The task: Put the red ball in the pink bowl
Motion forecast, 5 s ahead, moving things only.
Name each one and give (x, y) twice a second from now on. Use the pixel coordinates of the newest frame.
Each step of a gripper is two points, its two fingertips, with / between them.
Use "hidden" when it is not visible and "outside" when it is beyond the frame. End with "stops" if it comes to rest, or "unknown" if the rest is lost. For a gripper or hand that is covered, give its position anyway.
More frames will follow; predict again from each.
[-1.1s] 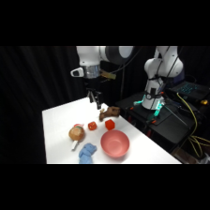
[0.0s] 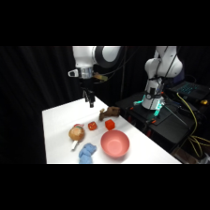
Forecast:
red speckled ball: (92, 126) (92, 126) (92, 126) (92, 126) (92, 127) (92, 126) (90, 121) (92, 118) (100, 120) (110, 127) (115, 134)
black robot gripper: (92, 107)/(87, 102) (90, 114)/(87, 108) (90, 119)/(88, 113) (91, 122)/(89, 118) (92, 126)/(91, 122) (92, 126)/(91, 124) (91, 122)/(90, 119) (93, 119)/(91, 116) (101, 121)/(99, 118) (112, 126)/(108, 124) (117, 133)/(113, 131)

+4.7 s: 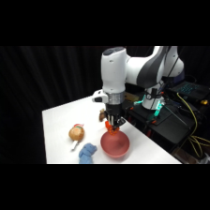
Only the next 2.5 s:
red speckled ball: (114, 130) (117, 137) (117, 140) (118, 143) stops
black robot gripper: (115, 130)/(112, 127) (118, 136)/(115, 134) (119, 140)/(116, 137) (122, 141)/(113, 135) (125, 137)/(111, 129) (126, 134)/(111, 126)

